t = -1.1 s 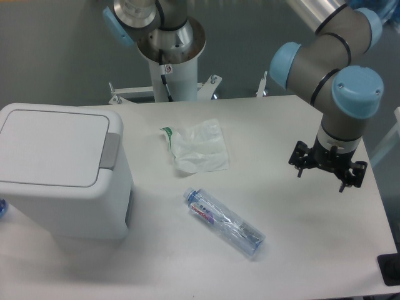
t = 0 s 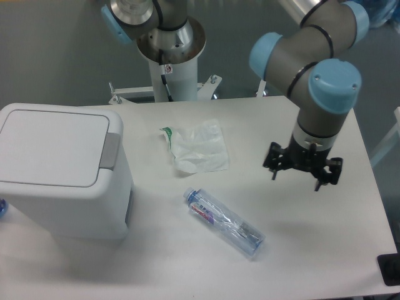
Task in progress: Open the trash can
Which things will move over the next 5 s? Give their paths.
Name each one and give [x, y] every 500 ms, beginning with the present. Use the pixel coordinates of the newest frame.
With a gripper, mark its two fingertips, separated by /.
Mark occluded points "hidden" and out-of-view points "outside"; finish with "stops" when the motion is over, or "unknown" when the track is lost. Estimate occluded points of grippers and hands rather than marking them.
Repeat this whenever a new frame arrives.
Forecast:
white trash can lid: [53, 148] [53, 148] [53, 148] [53, 148] [53, 148] [53, 148] [53, 148] [53, 148] [53, 148] [46, 145] [27, 134]
gripper: [315, 186]/[276, 175] [261, 190]/[220, 180] [215, 186]/[171, 174] [183, 179]/[137, 167] [169, 170]/[121, 158] [162, 157]/[115, 145] [159, 161]/[114, 149] [157, 163]/[112, 151] [157, 166]/[112, 155] stops

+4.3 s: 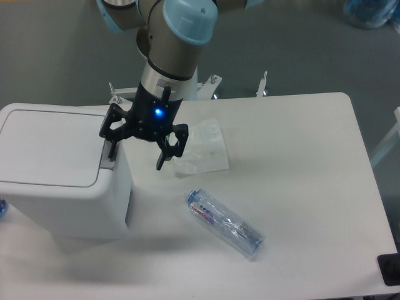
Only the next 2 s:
white trash can lid: [53, 148] [33, 137] [14, 127] [5, 125] [5, 131]
gripper: [157, 166]/[113, 155] [157, 167]/[112, 156] [156, 168]/[112, 157] [158, 170]/[112, 159] [233, 171]/[186, 164]

